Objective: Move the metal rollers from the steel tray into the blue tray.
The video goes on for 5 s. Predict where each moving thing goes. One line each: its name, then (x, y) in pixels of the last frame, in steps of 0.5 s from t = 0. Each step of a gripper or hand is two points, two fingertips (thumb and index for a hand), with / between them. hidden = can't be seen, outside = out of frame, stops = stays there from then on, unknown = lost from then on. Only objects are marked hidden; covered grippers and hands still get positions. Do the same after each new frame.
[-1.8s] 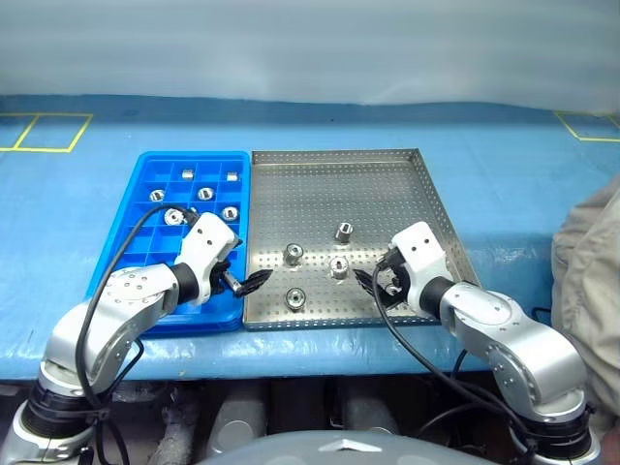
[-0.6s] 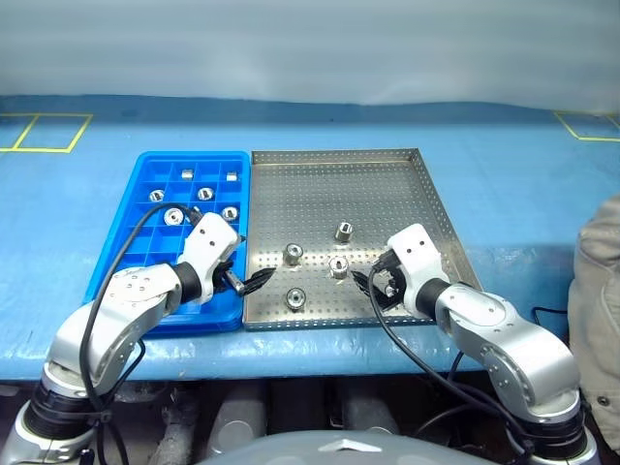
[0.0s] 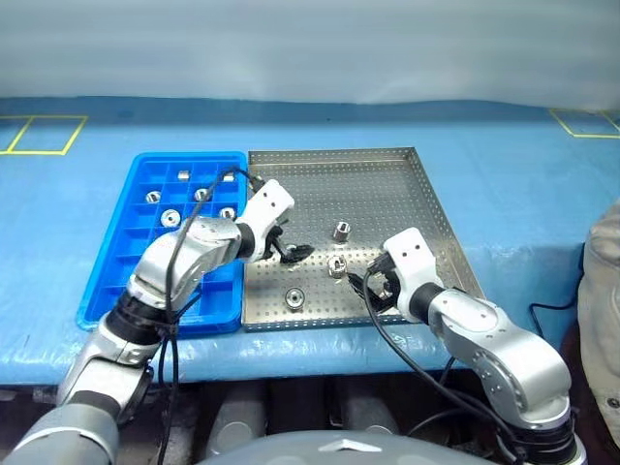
silver metal roller: (292, 254) (267, 222) (242, 190) hidden hidden (136, 243) (134, 243) (134, 243) (134, 243) hidden hidden
silver metal roller: (294, 298) (292, 298) (290, 298) (297, 297) (300, 297) (297, 296) (293, 295) (290, 294) (271, 252) hidden hidden
silver metal roller: (341, 232) (339, 231) (336, 230) hidden (350, 231) (345, 230) (339, 229) (337, 229) (336, 229) (346, 230) (356, 231)
silver metal roller: hidden hidden hidden (401, 254) (402, 254) hidden (390, 248) (389, 247) (390, 247) (400, 252) (409, 256)
left gripper: (315, 249)/(289, 220) (285, 220)/(260, 201) (255, 192)/(231, 182) (186, 206)/(139, 201) (164, 227)/(123, 225) (247, 240)/(211, 222) (300, 275)/(273, 247) (302, 301)/(286, 276) (280, 258)/(263, 241) (215, 241)/(188, 234) (187, 248)/(140, 248)
right gripper: (347, 273)/(382, 248) (340, 270)/(377, 246) (334, 266)/(372, 243) (296, 268)/(329, 236) (282, 275)/(312, 241) (315, 278)/(346, 249) (335, 280)/(370, 255) (335, 281)/(371, 257) (318, 277)/(352, 249) (283, 278)/(312, 244) (266, 282)/(293, 243)
human hand: outside outside outside outside (535, 411)/(521, 391) (543, 395)/(519, 373) (547, 387)/(517, 362) (544, 389)/(512, 360) (544, 393)/(510, 362) (550, 409)/(513, 375) (558, 421)/(517, 387)

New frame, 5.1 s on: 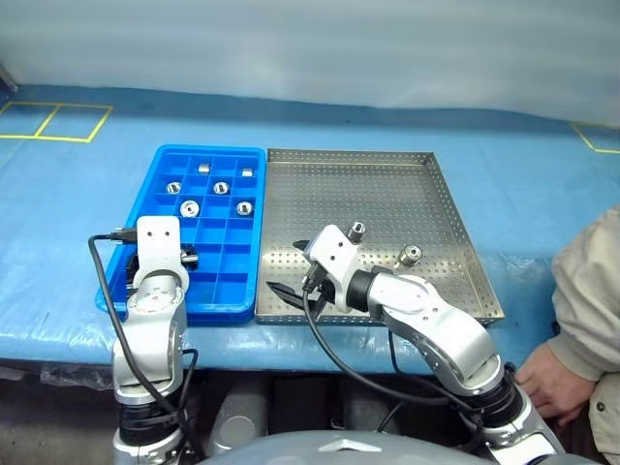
silver metal roller: hidden (146, 236) (130, 246) hidden hidden hidden hidden (144, 238) stops
silver metal roller: hidden (170, 262) (155, 270) hidden hidden (175, 259) (170, 261) stops
silver metal roller: hidden (342, 264) (330, 261) hidden hidden hidden hidden (119, 304) stops
silver metal roller: (356, 232) (347, 230) (333, 228) (341, 229) (350, 230) (352, 230) (348, 230) (345, 230) (345, 229) (384, 217) hidden
silver metal roller: (410, 256) (402, 251) (387, 246) (395, 249) (403, 252) (406, 253) (403, 252) (401, 250) (401, 250) (401, 250) hidden
left gripper: (190, 248)/(138, 248) (317, 233)/(282, 207) (351, 270)/(326, 243) (270, 261)/(243, 247) (189, 252)/(159, 250) (224, 264)/(190, 254) (285, 267)/(248, 247) (338, 289)/(301, 256) (339, 289)/(303, 256) (333, 282)/(297, 253) (335, 282)/(297, 253)
right gripper: (266, 282)/(293, 243) (319, 285)/(352, 257) (332, 285)/(369, 260) (311, 282)/(344, 253) (291, 280)/(320, 247) (299, 264)/(331, 237) (315, 243)/(353, 226) (325, 228)/(367, 216) (327, 227)/(370, 217) (326, 230)/(369, 219) (338, 221)/(383, 213)
human hand: (559, 422)/(517, 387) (552, 409)/(519, 373) (539, 389)/(505, 358) (546, 402)/(510, 368) (553, 415)/(514, 378) (564, 377)/(519, 338) (571, 322)/(523, 284) (431, 231)/(408, 216) (355, 222)/(339, 218) (391, 227)/(370, 200) (448, 233)/(432, 207)

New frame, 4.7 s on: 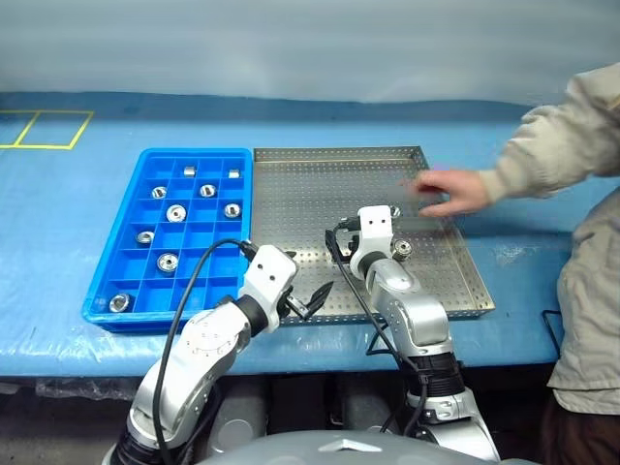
silver metal roller: (145, 237) (145, 237) (145, 237) (144, 238) (147, 237) (163, 229) (180, 221) (200, 213) (207, 211) (159, 230) (151, 234)
silver metal roller: (169, 263) (169, 263) (169, 263) (168, 263) (169, 263) (184, 255) (198, 248) (216, 240) (222, 238) (179, 256) (172, 260)
silver metal roller: (120, 303) (120, 303) (120, 303) (119, 304) (121, 303) (135, 292) (149, 280) (169, 269) (175, 266) (131, 293) (127, 298)
silver metal roller: (392, 214) hidden hidden hidden (305, 188) (279, 200) (253, 213) (253, 216) (259, 220) (216, 230) (209, 232)
silver metal roller: (401, 250) hidden hidden hidden hidden hidden (436, 268) (451, 277) (466, 286) hidden hidden
silver metal roller: hidden hidden hidden hidden hidden hidden (424, 310) (437, 320) (443, 324) (407, 300) (399, 297)
left gripper: (333, 281)/(295, 253) (336, 283)/(298, 254) (338, 285)/(301, 255) (332, 280)/(294, 252) (322, 276)/(283, 250) (300, 275)/(258, 251) (278, 273)/(233, 253) (272, 270)/(224, 256) (287, 266)/(241, 246) (326, 279)/(290, 248) (326, 281)/(289, 251)
right gripper: (325, 231)/(368, 219) (347, 215)/(393, 209) (368, 199)/(418, 200) (335, 190)/(371, 188) (293, 187)/(316, 178) (268, 201)/(291, 190) (243, 214)/(265, 203) (241, 216)/(266, 204) (274, 208)/(312, 193) (382, 209)/(438, 201) (378, 220)/(421, 212)
human hand: (420, 213)/(407, 185) (466, 247)/(449, 221) (512, 280)/(490, 258) (511, 280)/(490, 258) (514, 283)/(494, 261) (529, 298)/(511, 275) (544, 313)/(528, 290) (565, 334)/(550, 310) (572, 343)/(556, 320) (527, 295)/(510, 276) (519, 289)/(502, 269)

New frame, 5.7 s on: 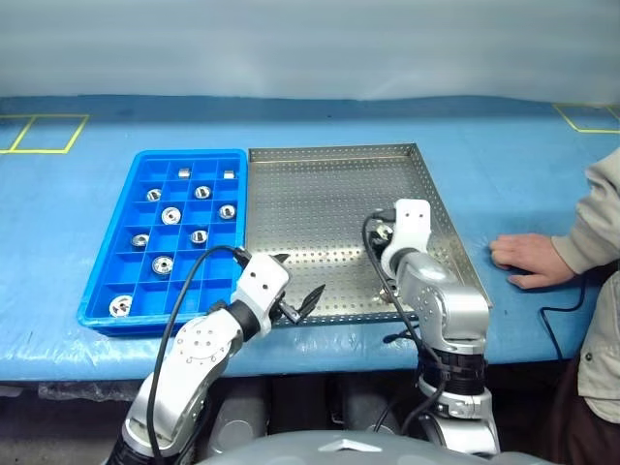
silver metal roller: (139, 240) (158, 231) (168, 226) (179, 222) (167, 227) (148, 236) (140, 240) stops
silver metal roller: (163, 265) (179, 257) (188, 252) (197, 248) (186, 254) (170, 262) (164, 264) stops
silver metal roller: (121, 306) (137, 293) (146, 286) (156, 280) (146, 288) (128, 300) (122, 305) stops
silver metal roller: (199, 236) (216, 231) (224, 228) (234, 226) (223, 229) (206, 234) stops
silver metal roller: (384, 234) (285, 214) (255, 233) (252, 246) (239, 255) (224, 260) (219, 263) stops
silver metal roller: (388, 293) hidden (414, 303) (419, 307) (411, 303) (397, 295) (388, 284) (370, 255) (347, 219) stops
left gripper: (325, 285)/(289, 255) (293, 286)/(253, 261) (286, 305)/(246, 279) (285, 307)/(245, 281) (301, 301)/(262, 270) (317, 308)/(282, 271) (323, 315)/(291, 276) (325, 315)/(293, 276) stops
right gripper: (372, 234)/(397, 228) (273, 219)/(295, 206) (244, 239)/(266, 225) (241, 250)/(265, 236) (302, 239)/(336, 223) (356, 260)/(394, 246) (370, 292)/(406, 280) (366, 284)/(402, 271) (354, 255)/(391, 241) (335, 228)/(373, 216) (332, 221)/(362, 211)
human hand: (509, 279)/(492, 259) (527, 294)/(515, 277) (537, 304)/(527, 286) (548, 313)/(538, 296) (548, 286)/(538, 273) (475, 256)/(460, 255) (400, 254)/(381, 260) (410, 253)/(396, 249) (506, 257)/(498, 243) (520, 264)/(510, 252) (526, 267)/(515, 256)

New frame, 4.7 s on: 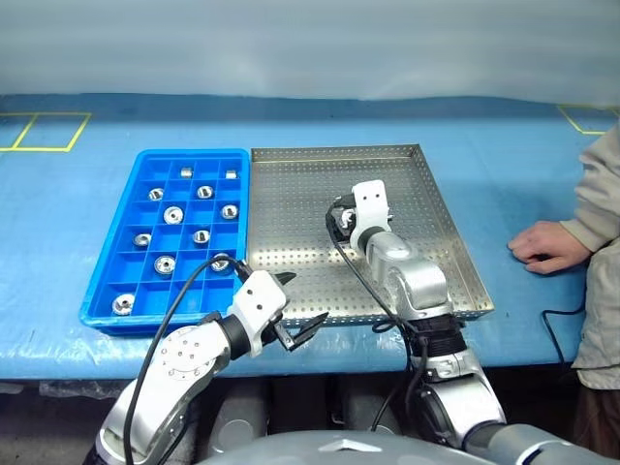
silver metal roller: (142, 239) (142, 239) (147, 236) (160, 230) (173, 224) (188, 217) (202, 210) (175, 219) (153, 230) hidden (150, 232)
silver metal roller: (165, 264) (165, 264) (170, 263) (181, 256) (192, 250) (205, 244) (219, 239) (199, 245) (179, 256) (217, 249) (286, 235)
silver metal roller: (124, 304) (124, 304) (128, 300) (139, 291) (150, 283) (164, 274) (173, 267) (155, 278) (135, 293) (131, 295) (131, 295)
silver metal roller: (201, 236) (201, 236) (205, 234) (217, 230) (229, 227) (242, 223) hidden (234, 226) hidden hidden hidden
silver metal roller: (220, 263) (220, 263) (224, 260) (237, 256) hidden hidden hidden (257, 252) (239, 257) stops
silver metal roller: (347, 219) (346, 221) (295, 204) (253, 239) (235, 259) (227, 273) (235, 273) (217, 280) (200, 286) stops
left gripper: (328, 313)/(296, 274) (326, 311)/(294, 273) (298, 300)/(263, 270) (268, 316)/(228, 287) (253, 323)/(210, 299) (246, 326)/(201, 305) (254, 316)/(208, 290) (282, 299)/(241, 268) (290, 299)/(252, 267) stops
right gripper: (327, 217)/(366, 205) (335, 223)/(358, 214) (285, 209)/(307, 197) (241, 246)/(263, 231) (224, 267)/(245, 251) (216, 282)/(237, 264) (224, 277)/(254, 259) (284, 279)/(317, 252) (285, 272)/(318, 246) stops
human hand: (526, 267)/(515, 256) (526, 267)/(515, 256) (532, 272)/(521, 260) (546, 284)/(534, 272) (552, 292)/(546, 280) (559, 298)/(561, 286) (403, 231)/(401, 215) (230, 227)/(222, 210) (171, 214)/(144, 202) (204, 251)/(198, 240) (276, 236)/(278, 219)

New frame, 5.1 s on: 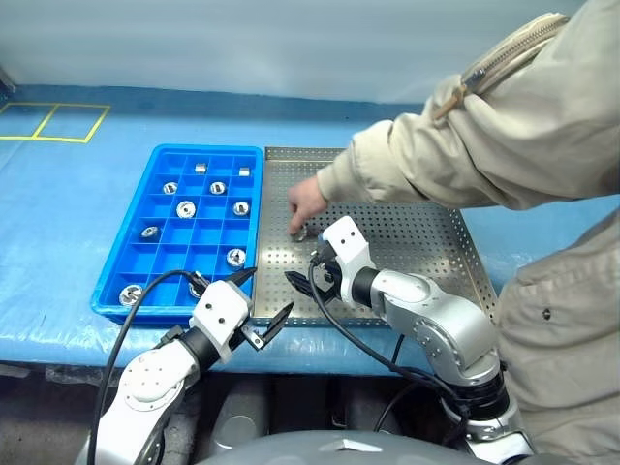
silver metal roller: (150, 232) (150, 232) (148, 232) (154, 231) (156, 230) (160, 227) (201, 214) (246, 199) (254, 197) (253, 197) (245, 198)
silver metal roller: (299, 232) (304, 233) (301, 232) (300, 232) (305, 235) (296, 226) (282, 214) (275, 211) (285, 211) (296, 214) (310, 214)
silver metal roller: (131, 295) (131, 295) (130, 295) (134, 294) (136, 292) (139, 290) (175, 270) (215, 248) (223, 244) (222, 244) (214, 247)
silver metal roller: hidden (392, 225) (404, 233) (409, 235) (411, 236) (415, 238) (456, 262) (501, 290) (510, 295) (508, 293) (499, 286)
silver metal roller: (235, 258) (235, 258) (234, 258) (238, 257) (240, 257) (243, 256) hidden hidden hidden (317, 247) (311, 247)
silver metal roller: (198, 288) (198, 288) (197, 288) (202, 287) (203, 286) (205, 284) (238, 274) (273, 264) (279, 262) (278, 262) (272, 262)
left gripper: (294, 301)/(257, 267) (294, 301)/(257, 267) (294, 301)/(258, 267) (290, 306)/(252, 272) (282, 308)/(245, 276) (270, 295)/(228, 268) (248, 279)/(200, 259) (233, 272)/(182, 256) (236, 271)/(185, 255) (241, 272)/(191, 254) (250, 270)/(202, 248)
right gripper: (285, 272)/(318, 244) (284, 272)/(317, 244) (291, 258)/(322, 233) (274, 224)/(312, 210) (292, 239)/(316, 225) (285, 229)/(308, 216) (271, 217)/(293, 204) (264, 214)/(286, 200) (273, 214)/(297, 200) (281, 218)/(308, 203) (290, 213)/(323, 199)
human hand: (291, 232)/(294, 215) (387, 241)/(382, 223) (505, 263)/(496, 245) (541, 290)/(512, 231) (597, 376)/(586, 354) outside outside outside outside outside outside

